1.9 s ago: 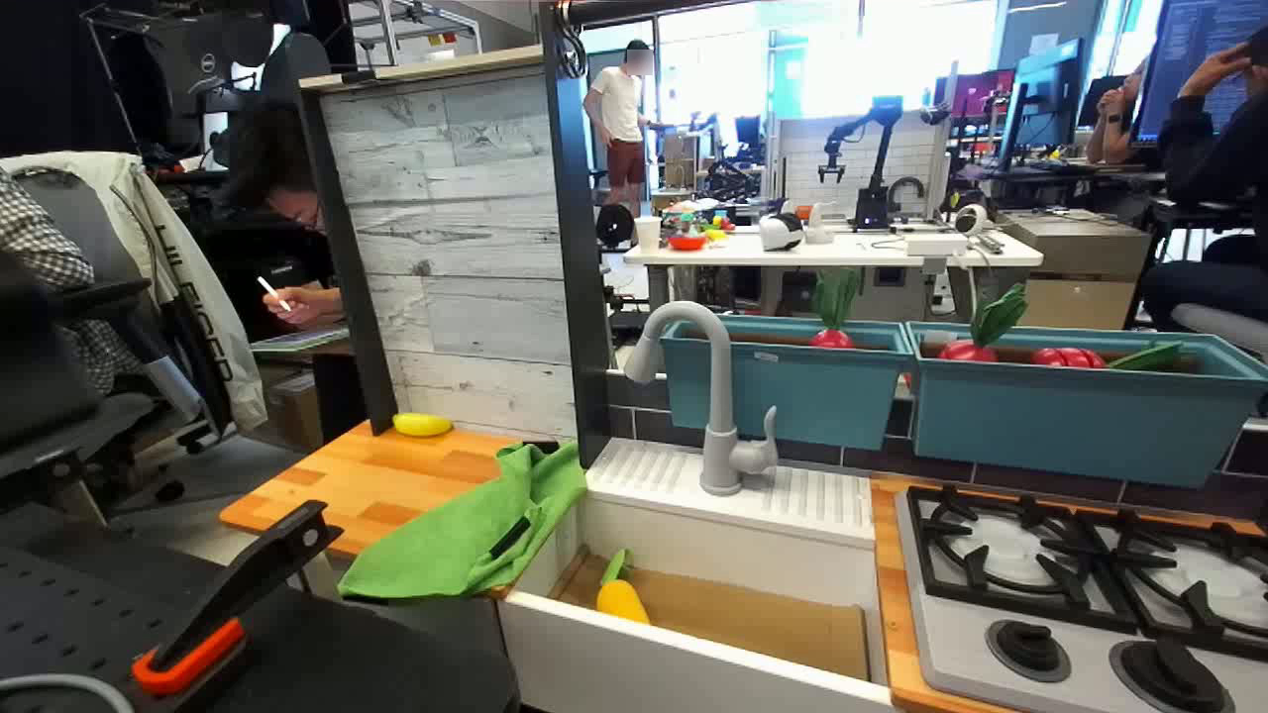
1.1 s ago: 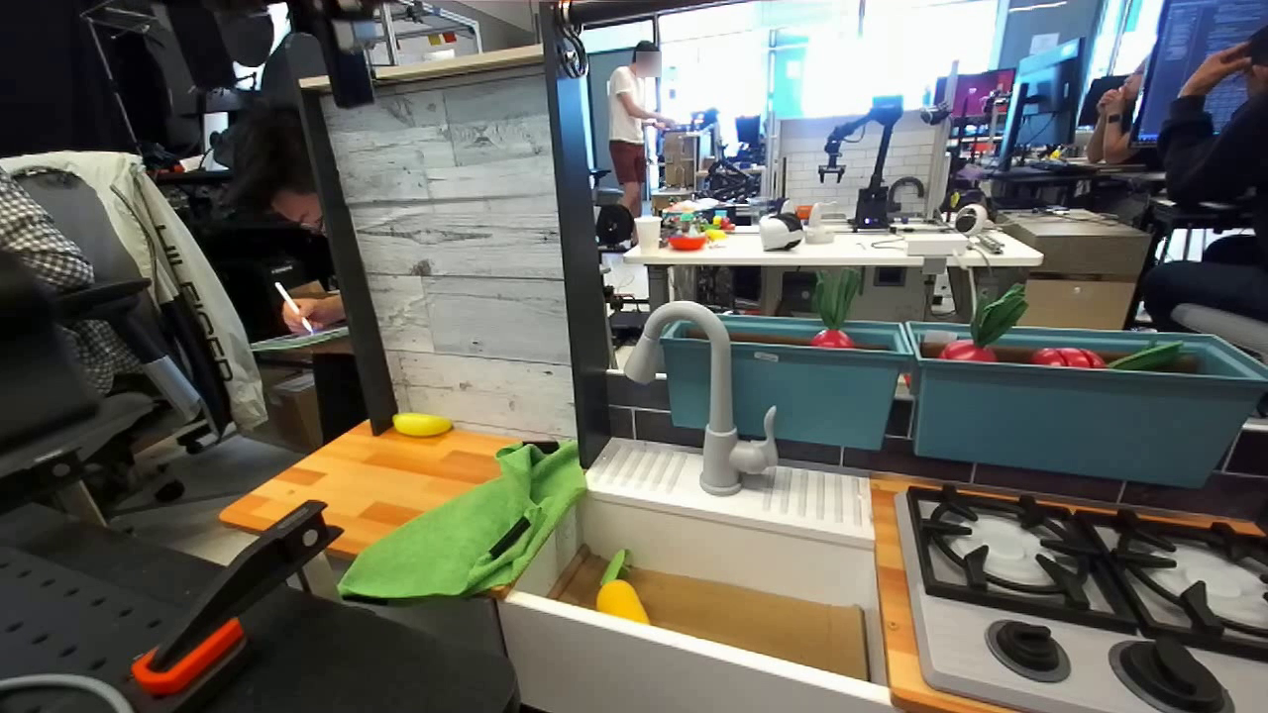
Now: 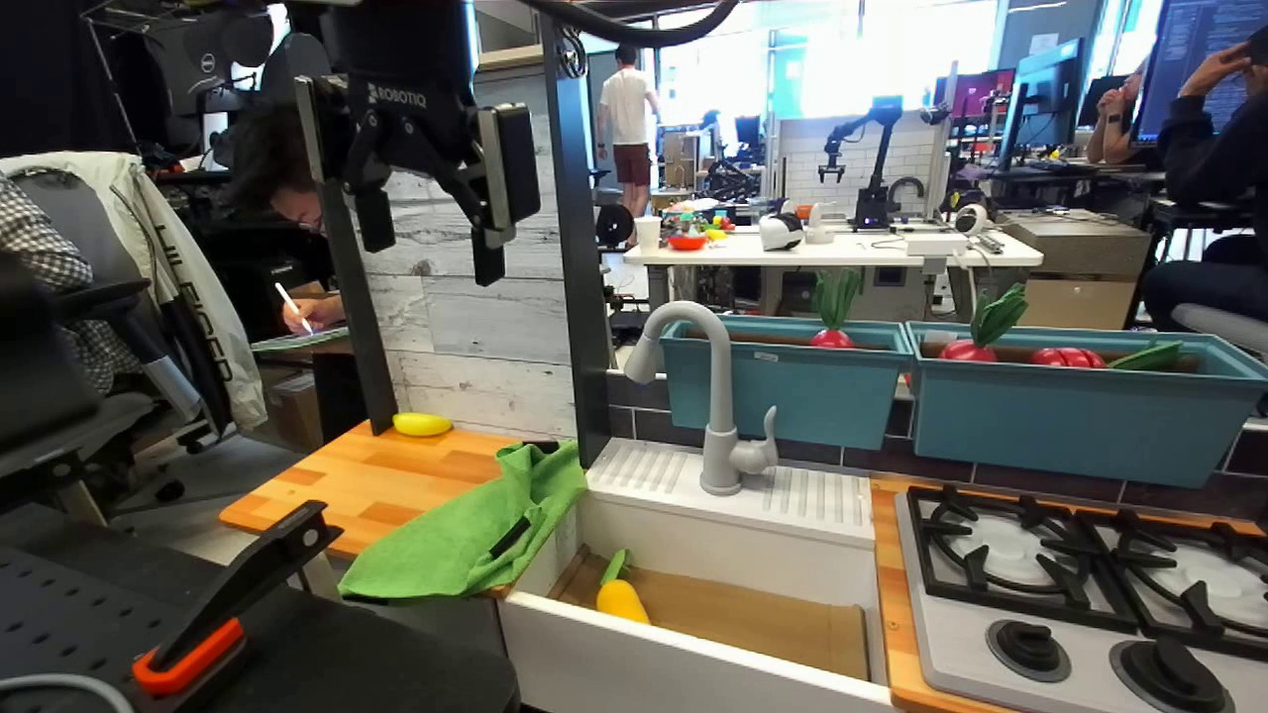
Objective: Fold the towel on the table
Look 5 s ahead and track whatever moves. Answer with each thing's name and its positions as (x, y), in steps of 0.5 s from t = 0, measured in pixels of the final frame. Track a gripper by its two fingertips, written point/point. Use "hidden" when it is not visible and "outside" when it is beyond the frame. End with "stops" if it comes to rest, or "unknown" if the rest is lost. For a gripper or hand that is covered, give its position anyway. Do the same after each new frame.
green towel: (481, 533) (481, 533) (481, 533) (481, 533) (481, 533) (481, 533) (480, 534) (479, 535) (478, 537) (474, 522) (445, 514)
gripper: (486, 281)/(385, 251) (476, 304)/(381, 274) (508, 360)/(430, 334) (547, 424)/(478, 406) (556, 461)/(495, 443) (572, 478)/(515, 458) (572, 488)/(542, 477) (564, 478)/(562, 477) (563, 464)/(561, 464) (537, 439)/(534, 438) (466, 430)/(463, 429)

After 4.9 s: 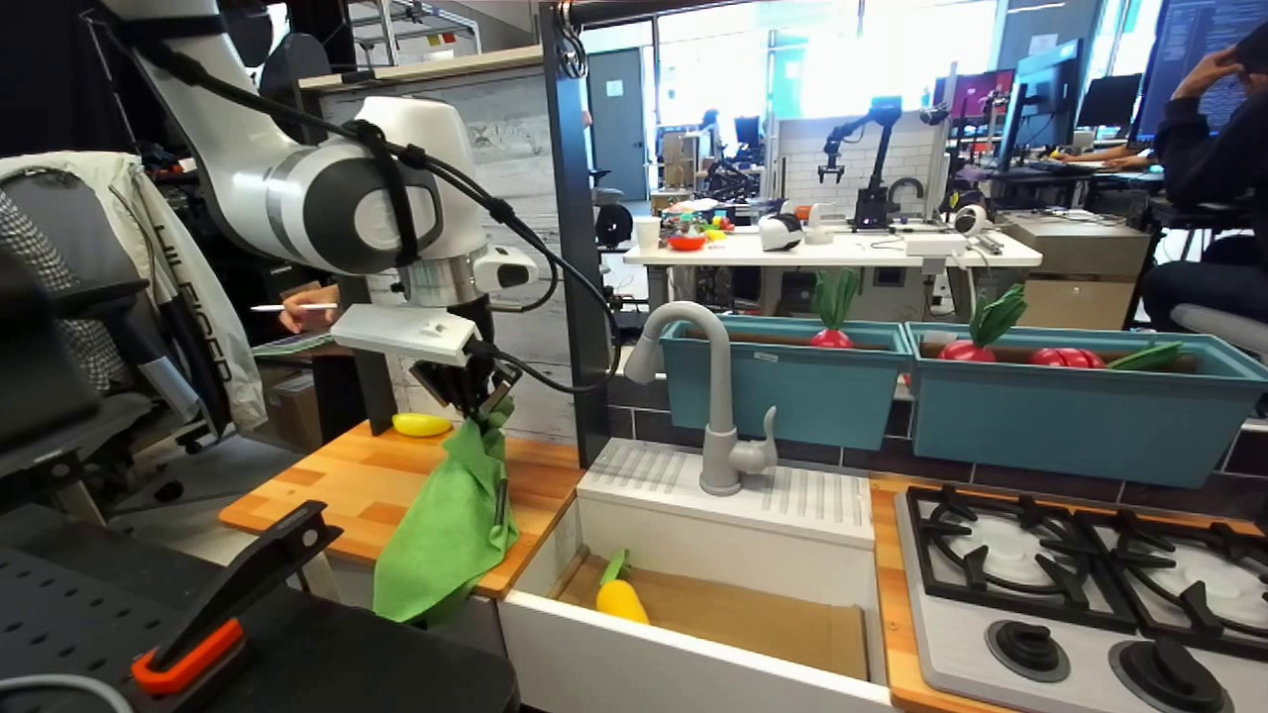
green towel: (448, 521) (438, 495) (433, 507) (432, 526) (444, 519) (462, 465) (466, 453) (456, 489) (446, 525) (452, 529) (469, 517)
gripper: (481, 433)/(478, 432) (466, 396)/(463, 396) (472, 374)/(469, 374) (440, 452)/(437, 451) (462, 434)/(459, 434) (481, 362)/(478, 362) (478, 353)/(475, 353) (445, 442)/(442, 442) (433, 529)/(429, 528) (459, 541)/(442, 536) (503, 515)/(445, 499)

